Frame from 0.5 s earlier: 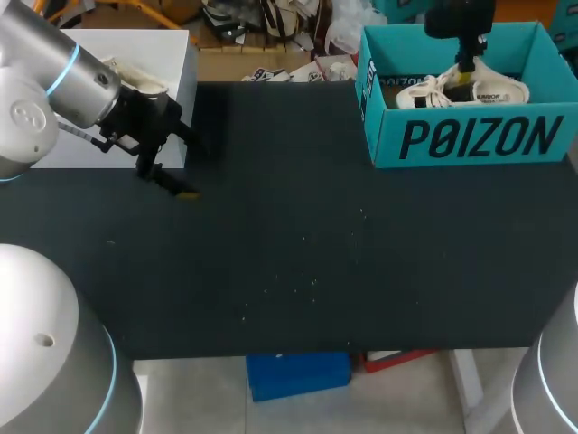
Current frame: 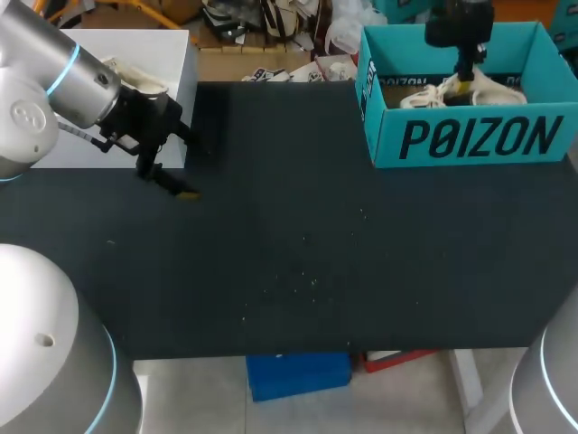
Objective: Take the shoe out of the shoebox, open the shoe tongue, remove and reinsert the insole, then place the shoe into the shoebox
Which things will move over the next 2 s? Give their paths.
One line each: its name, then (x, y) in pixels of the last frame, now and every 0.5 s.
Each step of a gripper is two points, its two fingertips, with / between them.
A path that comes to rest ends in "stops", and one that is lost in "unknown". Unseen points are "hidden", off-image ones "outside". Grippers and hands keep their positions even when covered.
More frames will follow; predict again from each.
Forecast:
white sneaker: (463, 100) (461, 108) (460, 110) stops
robot's right gripper: (460, 92)/(460, 92) (457, 100)/(457, 100) (456, 103)/(456, 103) (459, 95)/(455, 81) (463, 70)/(458, 45)

